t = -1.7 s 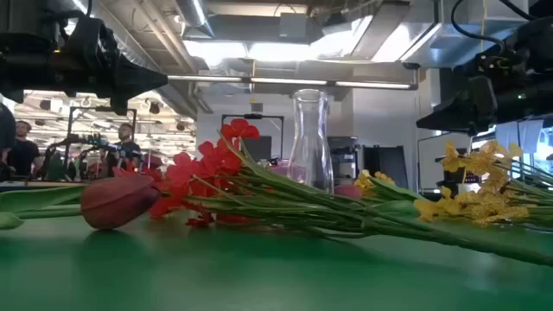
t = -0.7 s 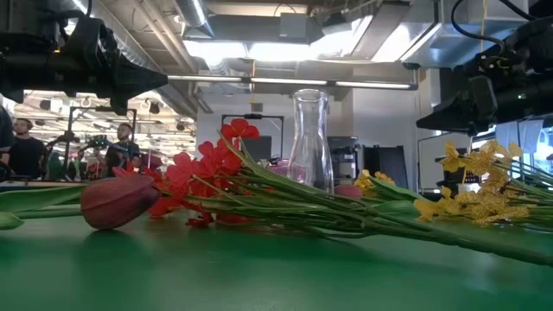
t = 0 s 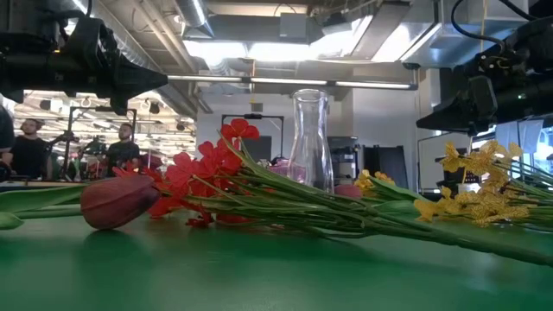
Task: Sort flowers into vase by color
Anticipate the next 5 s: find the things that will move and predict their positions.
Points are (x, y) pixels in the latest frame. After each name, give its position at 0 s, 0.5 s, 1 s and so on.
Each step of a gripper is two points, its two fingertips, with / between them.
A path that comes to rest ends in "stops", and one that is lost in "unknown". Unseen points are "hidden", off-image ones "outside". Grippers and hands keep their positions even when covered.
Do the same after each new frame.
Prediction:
robot's left gripper: (167, 80)/(167, 80) (167, 80)/(167, 80) (167, 80)/(167, 80) (167, 80)/(167, 80) (167, 80)/(167, 80) (167, 80)/(167, 80) (167, 80)/(167, 80) (159, 120)/(160, 118) (167, 123)/(170, 122) (164, 168)/(168, 167) (166, 189)/(170, 189)

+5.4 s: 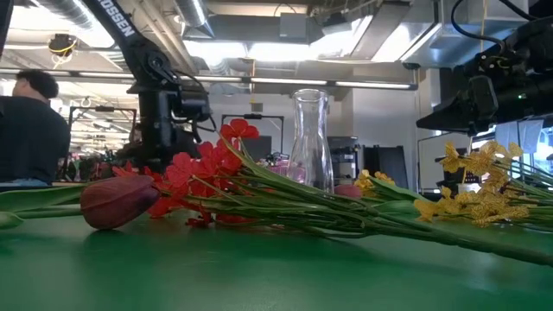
tulip with long green leaves: hidden hidden hidden hidden hidden hidden hidden hidden (307, 38) (303, 47) (295, 55)
robot's left gripper: (161, 195)/(166, 196) (168, 167)/(173, 168) (152, 158)/(163, 162) (146, 180)/(162, 183) (135, 197)/(145, 200) (181, 162)/(181, 162) outside outside outside outside outside

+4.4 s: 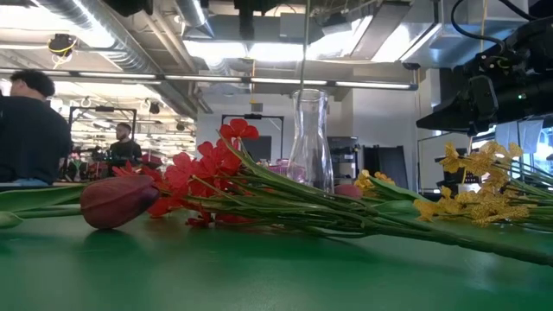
tulip with long green leaves: (305, 45) (296, 54) (288, 62) (283, 67) stops
robot's left gripper: outside outside outside outside outside (160, 3)/outside (157, 25)/outside (153, 55)/(160, 33) (151, 70)/(160, 51) stops
robot's right gripper: (420, 127)/(420, 127) (420, 126)/(420, 127) (420, 127)/(420, 127) (419, 126)/(420, 126) (422, 120)/(422, 121) outside (490, 87)/(490, 88) (525, 61)/(526, 62) outside outside outside

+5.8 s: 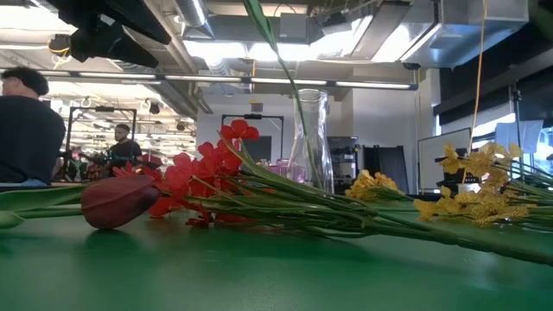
clear glass vase: (310, 147) (310, 147) (310, 147) (310, 147) (310, 147) (310, 147) (310, 147) (310, 147) (314, 148) (321, 150) (328, 184)
tulip with long green leaves: (283, 67) (283, 67) (283, 67) (283, 67) (283, 67) (283, 67) (283, 67) (283, 67) (289, 80) (301, 100) hidden
dusky pink tulip: hidden (428, 45) (355, 28) (332, 36) (322, 45) (326, 55) (326, 67) (327, 76) (327, 90) (327, 108) hidden
robot's left gripper: (158, 64)/(169, 43) (161, 61)/(173, 37) (161, 61)/(172, 37) (161, 61)/(171, 37) (162, 59)/(173, 36) stops
robot's right gripper: outside outside outside outside outside outside/(326, 4) outside (409, 47)/(421, 51) (408, 140)/(422, 139) (346, 89)/(354, 107) (342, 48)/(347, 69)

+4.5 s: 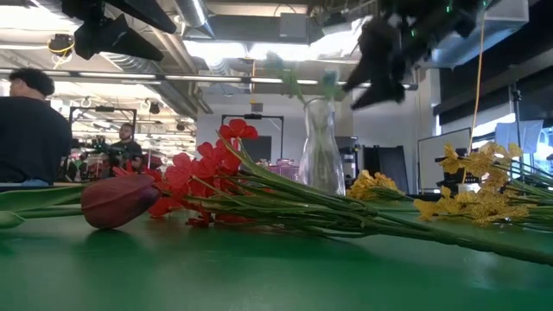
clear glass vase: (321, 150) (328, 184) (344, 185) (353, 186) (357, 186) (359, 170) (365, 107) (345, 40) (338, 50) (332, 60) (324, 79)
tulip with long green leaves: (301, 100) hidden hidden hidden hidden (304, 181) (302, 117) (291, 13) (289, 13) (287, 14) (283, 24)
dusky pink tulip: (327, 108) hidden hidden hidden hidden (308, 181) (304, 117) (294, 14) (292, 14) (290, 14) (286, 24)
robot's left gripper: (163, 58)/(174, 33) (163, 58)/(174, 33) (163, 58)/(174, 33) (161, 61)/(171, 35) (159, 63)/(168, 37) (158, 63)/(167, 37) (159, 63)/(167, 36) (161, 60)/(171, 34) (183, 30)/outside (264, 40)/(273, 6) (291, 45)/(302, 15)
robot's right gripper: (346, 89)/(354, 107) (342, 48)/(347, 69) (344, 98)/(357, 116) (321, 178)/(344, 188) (318, 192)/(340, 201) (324, 168)/(337, 174) (330, 100)/(342, 109) (316, 19)/(325, 35) (323, 38)/(328, 54) (308, 28)/(312, 44) (305, 32)/(308, 49)

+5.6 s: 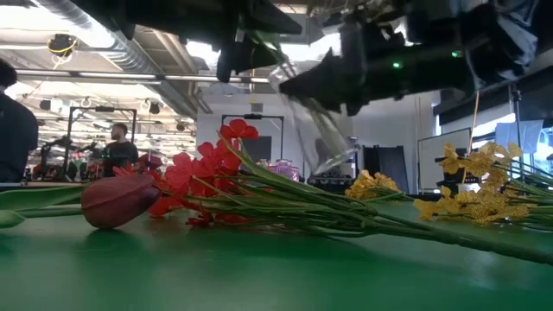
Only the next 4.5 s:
clear glass vase: (312, 120) (303, 115) (299, 113) (298, 112) (298, 111) (290, 115) (281, 124) (284, 138) (284, 146) (283, 149)
tulip with long green leaves: (275, 56) (259, 62) (252, 66) (251, 67) (251, 67) (262, 61) (276, 56) (290, 68) (302, 73) (303, 75)
dusky pink tulip: (278, 55) (263, 62) (255, 66) (254, 67) (255, 67) (268, 61) (291, 56) (305, 68) (309, 73) (307, 75)
robot's left gripper: (290, 57)/(300, 31) (289, 70)/(300, 46) (272, 78)/(284, 57) (264, 92)/(278, 72) (269, 87)/(278, 73) (269, 87)/(272, 82) (273, 80)/(273, 80) (275, 76)/(275, 75) (271, 82)/(272, 81) (268, 88)/(269, 86)
robot's right gripper: (284, 89)/(289, 97) (269, 85)/(275, 91) (270, 87)/(277, 93) (269, 83)/(276, 90) (269, 81)/(276, 88) (271, 84)/(278, 91) (271, 90)/(278, 96) (281, 126)/(286, 130) stops

